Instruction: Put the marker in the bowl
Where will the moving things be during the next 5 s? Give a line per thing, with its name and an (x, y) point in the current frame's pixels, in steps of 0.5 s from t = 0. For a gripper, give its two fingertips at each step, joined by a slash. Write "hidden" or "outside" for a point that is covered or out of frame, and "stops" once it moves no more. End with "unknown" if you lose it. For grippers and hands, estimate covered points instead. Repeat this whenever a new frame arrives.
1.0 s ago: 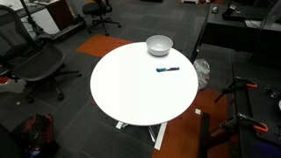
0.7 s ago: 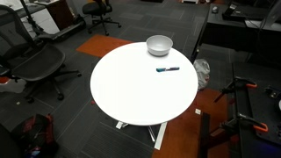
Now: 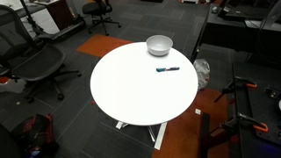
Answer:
marker with teal cap: (168, 69) (168, 69) (168, 69) (168, 69) (168, 69) (168, 69) (168, 69) (168, 69) (168, 69) (167, 67) (165, 50)
gripper: (221, 7)/(220, 16) (207, 21)/(209, 33) (194, 39)/(198, 52) (183, 48)/(189, 60) (177, 55)/(184, 66) (172, 59)/(178, 69) (167, 60)/(173, 70) (165, 62)/(171, 72) (166, 68)/(168, 72) (166, 67)/(167, 69) (164, 50)/(164, 52)

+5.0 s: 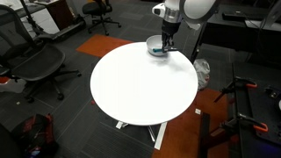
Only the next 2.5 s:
marker with teal cap: (165, 50) (163, 34) (161, 31) (160, 38) (159, 47) (159, 47)
gripper: (164, 50)/(164, 52) (162, 32)/(163, 34) (160, 32)/(161, 34) (158, 36)/(160, 38) (157, 33)/(161, 39) (157, 30)/(163, 39)

